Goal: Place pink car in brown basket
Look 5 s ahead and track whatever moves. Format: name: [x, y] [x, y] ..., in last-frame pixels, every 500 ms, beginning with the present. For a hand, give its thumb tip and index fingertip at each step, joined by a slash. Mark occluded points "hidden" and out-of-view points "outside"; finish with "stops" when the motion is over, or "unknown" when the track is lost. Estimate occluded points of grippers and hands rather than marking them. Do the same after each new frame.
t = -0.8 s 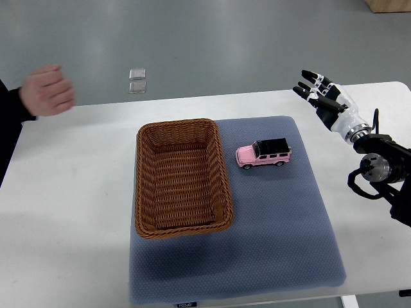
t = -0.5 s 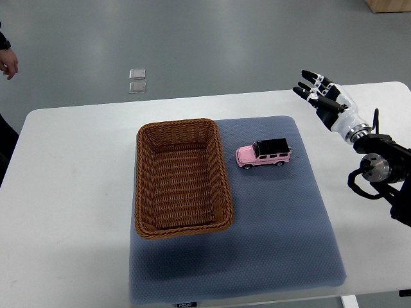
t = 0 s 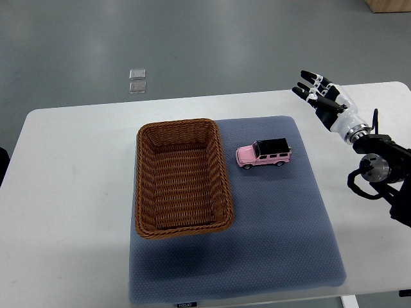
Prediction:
pink toy car: [263, 153] [263, 153] [263, 153] [263, 153] [263, 153] [263, 153] [265, 156] [264, 139] [242, 121] [198, 145] [180, 170]
black and white robot hand (right): [293, 90]/[302, 74] [280, 101]/[284, 80] [268, 113]/[265, 87] [261, 128]/[253, 100] [263, 149]/[249, 123] [265, 167]/[247, 143] [268, 166]/[254, 147] [266, 148]/[252, 130] [248, 131]/[231, 112] [207, 153]/[187, 136] [195, 165]/[175, 147]

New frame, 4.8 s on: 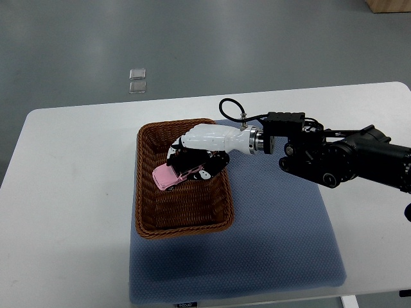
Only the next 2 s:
black and white robot hand (right): [189, 177]/[168, 162] [207, 137]/[193, 112] [224, 96]/[219, 63] [253, 91]/[255, 64] [283, 90]/[292, 72]

